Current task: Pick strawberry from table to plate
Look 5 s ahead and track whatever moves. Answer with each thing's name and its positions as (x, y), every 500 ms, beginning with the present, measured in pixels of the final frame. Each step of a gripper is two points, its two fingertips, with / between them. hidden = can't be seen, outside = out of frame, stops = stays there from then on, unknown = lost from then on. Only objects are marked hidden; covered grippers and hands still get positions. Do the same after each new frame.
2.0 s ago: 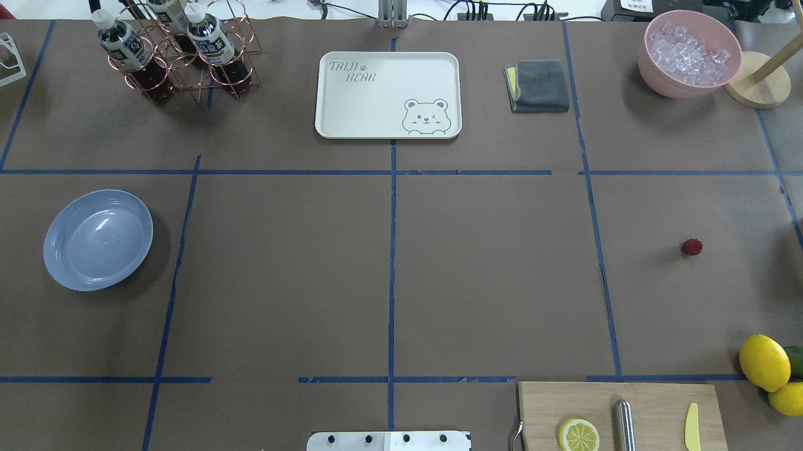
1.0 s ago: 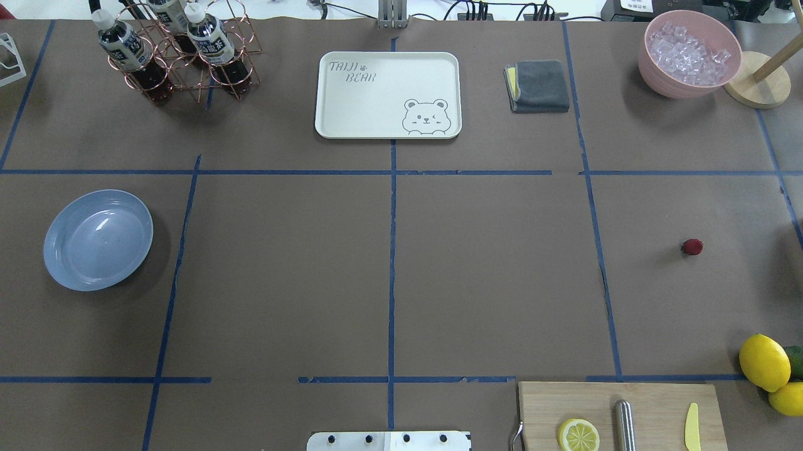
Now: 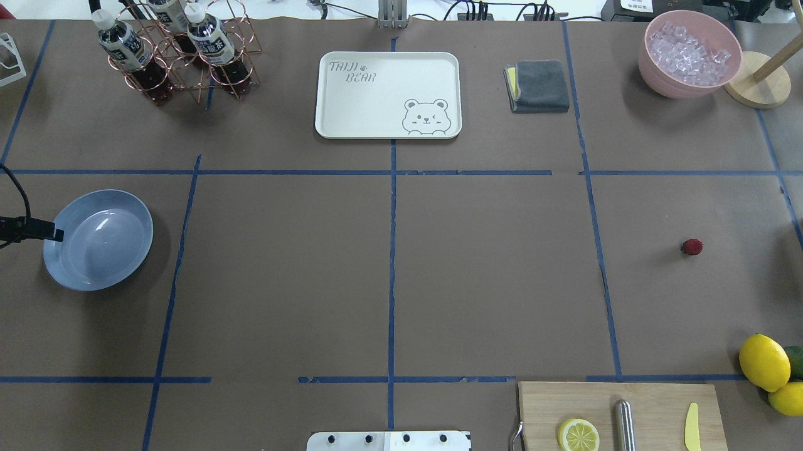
blue plate: (98, 239) (98, 239) (98, 239) (99, 240) (101, 241) (108, 220) (121, 170) (216, 143) (342, 197) (380, 223) (384, 236)
robot's left gripper: (19, 237)/(61, 236) (39, 235)/(66, 235) (47, 238)/(63, 238) (47, 239)/(62, 239) (54, 240)/(57, 240) (41, 226)/(43, 225) (70, 161)/(73, 160) (194, 161)/(196, 160) (305, 220)/(307, 218) (349, 257)/(351, 256) (341, 265)/(344, 264)
robot's right gripper: outside outside outside outside outside outside outside outside outside (783, 140)/outside (777, 141)/outside

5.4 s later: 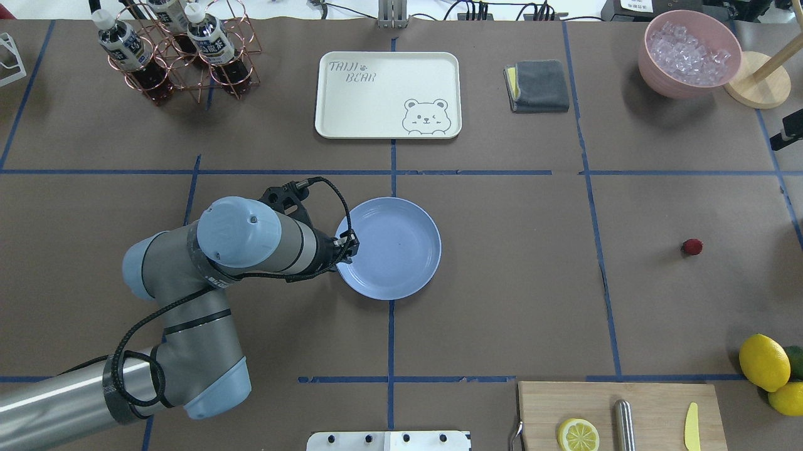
red strawberry: (691, 247) (691, 247) (691, 247) (691, 247) (691, 247) (691, 247) (691, 247) (688, 245) (684, 242) (679, 238) (637, 223)
robot's left gripper: (335, 265)/(347, 259) (314, 249)/(356, 227) (306, 239)/(350, 216) (304, 234)/(347, 211) (303, 233)/(347, 210) (303, 233)/(346, 211) (303, 233)/(346, 210) (302, 231)/(346, 208) (301, 231)/(345, 208) (296, 225)/(339, 202) (237, 186)/(286, 173)
robot's right gripper: (771, 147)/outside (753, 178)/(802, 179) (699, 216)/(746, 217) (680, 240)/(726, 240) (670, 241)/(713, 241) (665, 239)/(700, 239) (670, 244)/(706, 244) (672, 247)/(705, 247) (675, 245)/(698, 245) (670, 238)/(685, 238) (609, 215)/(624, 216)

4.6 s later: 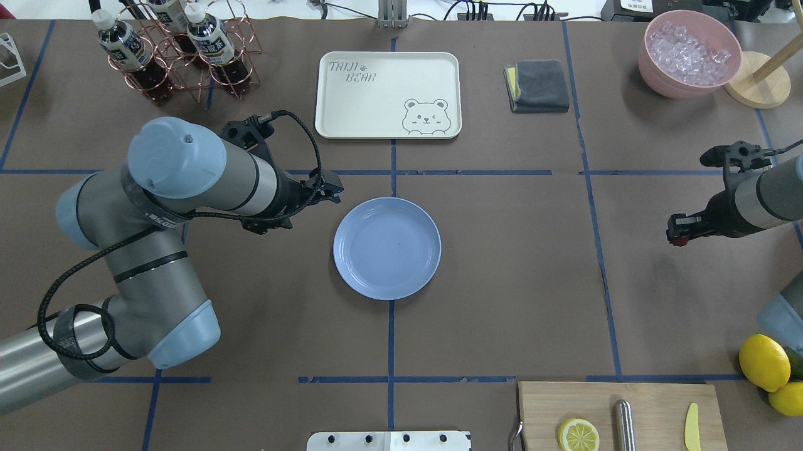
red strawberry: (679, 238) (630, 220) (482, 230) (408, 239) (385, 245) stops
robot's left gripper: (291, 221)/(335, 199) (226, 181)/(275, 169) (139, 153)/(191, 154) (60, 130)/(115, 140) (25, 122)/(81, 135) (12, 116)/(69, 130) (0, 115)/(57, 129) outside/(3, 137) outside outside outside
robot's right gripper: (666, 236)/(681, 236) (595, 213)/(610, 214) (468, 225)/(484, 228) (390, 236)/(406, 239) (377, 242)/(393, 245) (378, 246)/(394, 249) (364, 229)/(411, 239) (443, 193)/(496, 202) (595, 161)/(650, 157) (771, 160)/outside outside

